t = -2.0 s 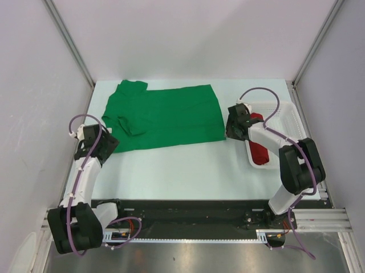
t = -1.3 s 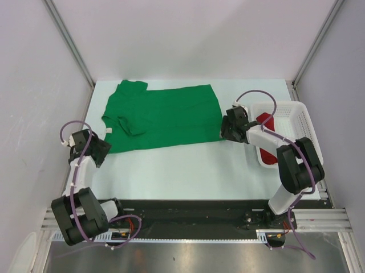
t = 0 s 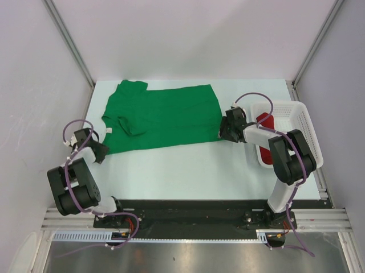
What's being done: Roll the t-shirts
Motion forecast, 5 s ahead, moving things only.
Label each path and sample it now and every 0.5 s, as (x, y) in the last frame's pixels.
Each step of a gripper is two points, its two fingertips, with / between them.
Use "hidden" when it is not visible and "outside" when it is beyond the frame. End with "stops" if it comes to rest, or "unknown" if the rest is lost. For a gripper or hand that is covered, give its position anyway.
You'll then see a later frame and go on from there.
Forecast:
green t-shirt: (161, 118) (161, 118) (159, 120) (156, 127) (158, 137) (159, 140) stops
robot's left gripper: (103, 157)/(106, 152) (103, 154)/(105, 150) (100, 152)/(100, 152) (93, 163)/(93, 163) (89, 182)/(94, 172) (111, 163)/(111, 162) (125, 158)/(125, 158) (125, 124)/(132, 119) (112, 101)/(120, 96) (108, 103)/(115, 98) (115, 103)/(117, 101)
robot's right gripper: (219, 136)/(228, 138) (219, 136)/(225, 138) (222, 138)/(222, 138) (222, 147)/(222, 147) (223, 162)/(228, 163) (217, 150)/(225, 151) (214, 148)/(222, 148) (215, 131)/(224, 132) (210, 110)/(218, 111) (207, 106)/(214, 107) (207, 104)/(215, 105)

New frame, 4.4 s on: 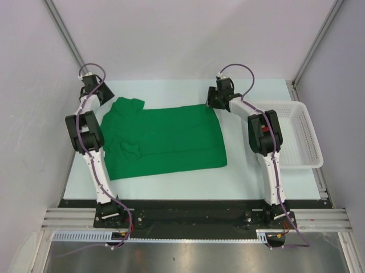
green t-shirt: (159, 140) (159, 140) (159, 140) (159, 140) (159, 140) (160, 142) (162, 147) (162, 151) stops
robot's left gripper: (106, 101)/(114, 96) (114, 103)/(118, 101) (117, 101)/(117, 101) (118, 100)/(118, 100) (114, 91)/(114, 91) (111, 105)/(111, 105) (104, 122)/(104, 122) (107, 142)/(107, 142) (103, 144)/(103, 144) (108, 150)/(108, 150) (108, 151)/(108, 151)
robot's right gripper: (207, 105)/(215, 106) (207, 105)/(215, 106) (208, 103)/(214, 104) (211, 104)/(211, 104) (214, 105)/(214, 105) (217, 106)/(217, 106) (218, 117)/(218, 117) (223, 133)/(223, 133) (222, 135)/(223, 135) (220, 134)/(228, 135) (222, 140)/(222, 140)

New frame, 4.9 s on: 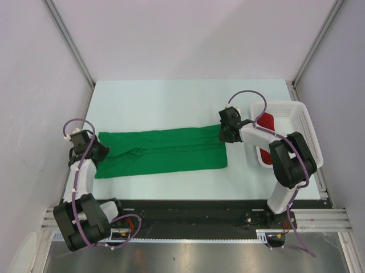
robot's left gripper: (108, 151)/(108, 150) (107, 152)/(107, 152) (105, 154)/(110, 148) (135, 137)/(140, 136) (141, 141)/(142, 141) (141, 144)/(142, 144) (140, 151)/(142, 151) (144, 137)/(148, 135) (146, 145)/(148, 145) (145, 151)/(148, 150) (142, 146)/(147, 144)
robot's right gripper: (221, 140)/(224, 140) (223, 141)/(223, 141) (222, 138)/(227, 139) (212, 131)/(217, 131) (211, 135)/(214, 135) (211, 139)/(214, 139) (211, 135)/(215, 135) (210, 135)/(214, 135) (212, 138)/(215, 138) (213, 140)/(216, 140) (215, 142)/(218, 142)

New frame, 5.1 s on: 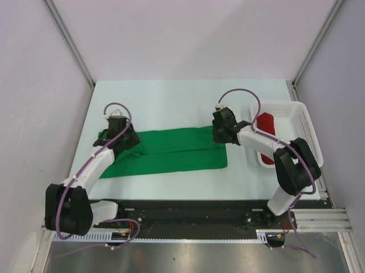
robot's left gripper: (134, 142)/(139, 139) (115, 142)/(122, 136) (120, 147)/(127, 143) (124, 146)/(124, 145) (122, 147)/(125, 145) (124, 146)/(126, 144) (124, 142)/(127, 140) (126, 143)/(126, 143) (126, 149)/(126, 149) (129, 168)/(131, 166) (118, 147)/(121, 144)

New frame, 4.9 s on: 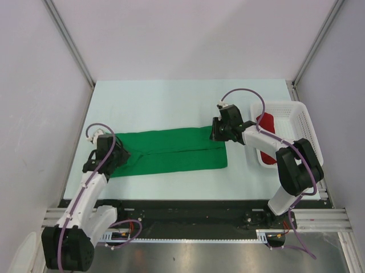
green t-shirt: (162, 151) (162, 151) (162, 151) (162, 151) (162, 151) (162, 151) (162, 151) (162, 151) (162, 150) (164, 145) (168, 136)
robot's left gripper: (124, 157)/(128, 153) (121, 151)/(123, 149) (133, 163)/(135, 161) (132, 159)/(136, 156) (114, 164)/(116, 161) (111, 170)/(114, 164) (107, 163)/(113, 148) (111, 165)/(116, 149) (112, 160)/(120, 145) (115, 147)/(126, 135) (123, 116)/(135, 106)
robot's right gripper: (211, 138)/(214, 138) (211, 138)/(214, 138) (211, 138)/(214, 138) (211, 138)/(214, 138) (210, 138)/(214, 138) (210, 139)/(213, 139) (210, 138)/(215, 138) (209, 138)/(215, 138) (211, 136)/(216, 137) (212, 135)/(218, 135) (213, 131)/(221, 132)

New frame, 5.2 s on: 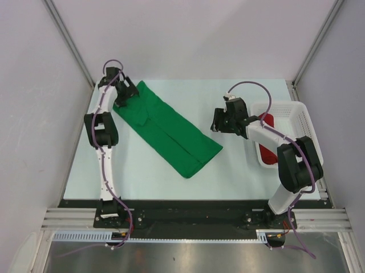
green t-shirt: (165, 130) (165, 129) (165, 129) (165, 129) (165, 129) (165, 129) (165, 129) (166, 131) (169, 137) stops
robot's left gripper: (127, 105)/(138, 96) (120, 99)/(134, 91) (152, 133)/(167, 130) (177, 164)/(188, 167) (184, 173)/(192, 177) (185, 177)/(191, 179) (185, 177)/(192, 180) (188, 179)/(188, 179) (200, 188)/(200, 188) (197, 179)/(197, 179) (186, 175)/(186, 175)
robot's right gripper: (212, 128)/(222, 129) (217, 133)/(226, 134) (222, 144)/(232, 145) (222, 145)/(229, 147) (220, 147)/(226, 148) (220, 147)/(226, 148) (219, 146)/(224, 147) (222, 147)/(222, 147) (233, 148)/(233, 148) (227, 142)/(227, 142) (218, 137)/(218, 137)

